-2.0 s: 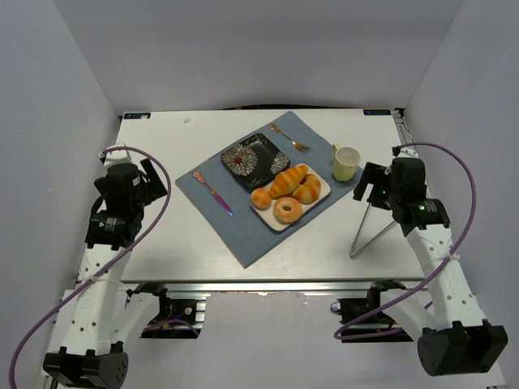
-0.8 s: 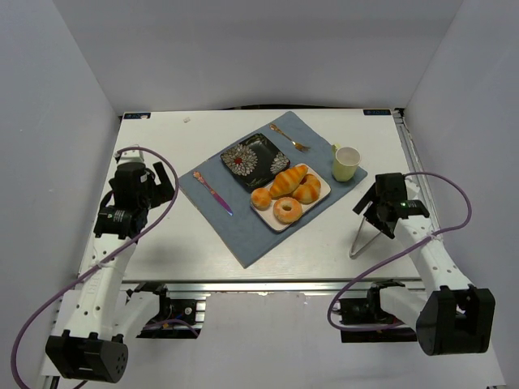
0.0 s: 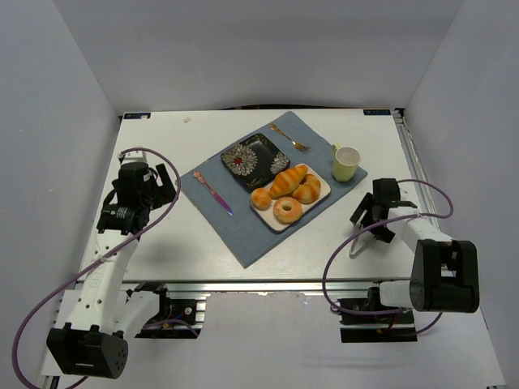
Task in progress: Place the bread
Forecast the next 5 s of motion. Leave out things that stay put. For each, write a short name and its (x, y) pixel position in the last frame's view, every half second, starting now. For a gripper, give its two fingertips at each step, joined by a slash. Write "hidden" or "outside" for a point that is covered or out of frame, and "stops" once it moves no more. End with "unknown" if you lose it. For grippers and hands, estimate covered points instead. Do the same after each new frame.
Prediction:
metal tongs: (379, 220) (379, 219) (379, 218) (379, 218) (387, 201) (384, 190) (340, 200) (318, 209) (315, 214) (314, 220) (315, 220)
robot's right gripper: (357, 224)/(379, 237) (362, 223)/(381, 234) (362, 219)/(381, 233) (366, 221)/(381, 233) (371, 213)/(388, 224) (382, 190)/(401, 199) (334, 202)/(350, 203) (308, 213)/(322, 211) (311, 220)/(326, 218) (309, 226)/(322, 225) (311, 227)/(317, 227)

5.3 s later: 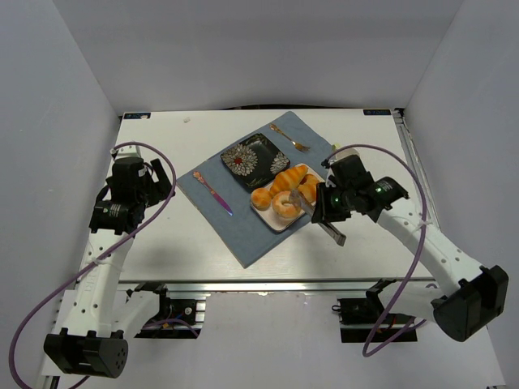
ring-shaped bagel bread: (286, 204) (271, 173) (261, 162) (258, 164) stops
metal tongs: (316, 216) (303, 185) (288, 170) (283, 168) (281, 166) (281, 163) (286, 160) (325, 160) (373, 188) (384, 220) (380, 227)
robot's left gripper: (139, 196)/(167, 186) (139, 196)/(167, 186) (141, 193)/(168, 182) (142, 194)/(169, 182) (144, 195)/(171, 183) (145, 195)/(171, 183) (145, 195)/(171, 183) (146, 194)/(173, 183) stops
robot's right gripper: (313, 220)/(318, 220) (304, 196)/(310, 196) (282, 173)/(287, 173) (279, 172)/(284, 172) (277, 170)/(285, 170) (276, 169)/(287, 170) (277, 167)/(288, 167) (307, 147)/(321, 148) (371, 198)/(385, 205) (373, 226)/(385, 234) (362, 227)/(381, 240)

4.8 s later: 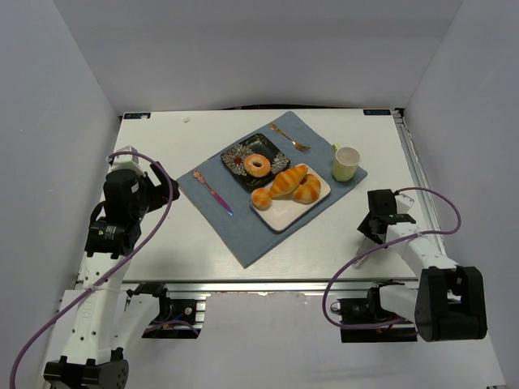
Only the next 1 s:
robot's right gripper: (368, 231)/(381, 239) (361, 223)/(383, 238) (383, 179)/(407, 195)

